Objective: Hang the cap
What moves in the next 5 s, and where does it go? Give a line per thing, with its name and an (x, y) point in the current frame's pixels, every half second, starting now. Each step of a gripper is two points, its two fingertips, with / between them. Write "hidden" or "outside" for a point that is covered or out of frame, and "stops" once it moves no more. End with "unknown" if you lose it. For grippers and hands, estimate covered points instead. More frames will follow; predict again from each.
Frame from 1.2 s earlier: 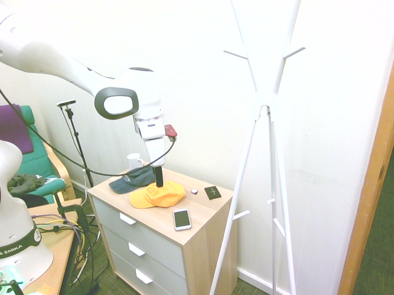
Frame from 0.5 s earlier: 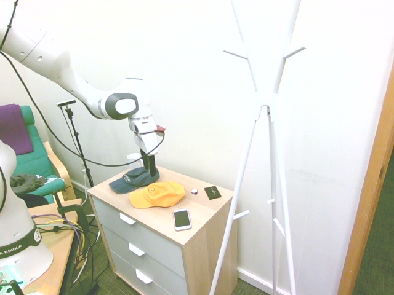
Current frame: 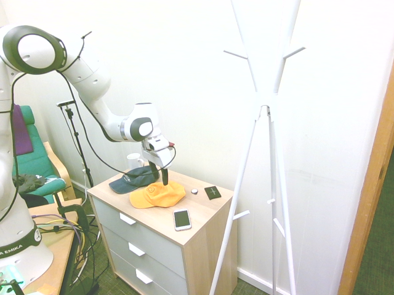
gripper: (166, 183)/(157, 177) (168, 197)/(158, 192) (172, 195)/(162, 190) (172, 194)/(162, 190) (169, 194)/(164, 192) (167, 194)/(167, 194) (167, 194)/(167, 194) (169, 194)/(166, 194) (172, 196)/(166, 193) (173, 199)/(163, 195) (173, 202)/(163, 197)

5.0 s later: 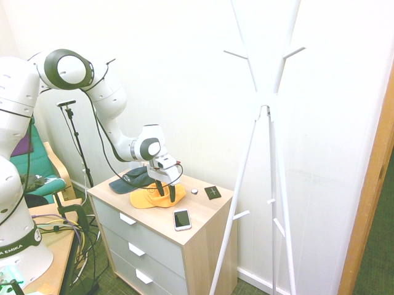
yellow baseball cap: (158, 195) (159, 196) (161, 196) (166, 187) (184, 142) (203, 98) (217, 55) (228, 63) (230, 81) (229, 83) (232, 85)
gripper: (173, 202)/(163, 197) (171, 201)/(165, 198) (170, 199)/(166, 198) (173, 186)/(173, 186) (183, 145)/(183, 145) (196, 74)/(196, 74) (204, 16)/(204, 16) (227, 38)/(227, 38) (232, 56)/(232, 56) (232, 52)/(230, 60) (226, 45)/(224, 61)

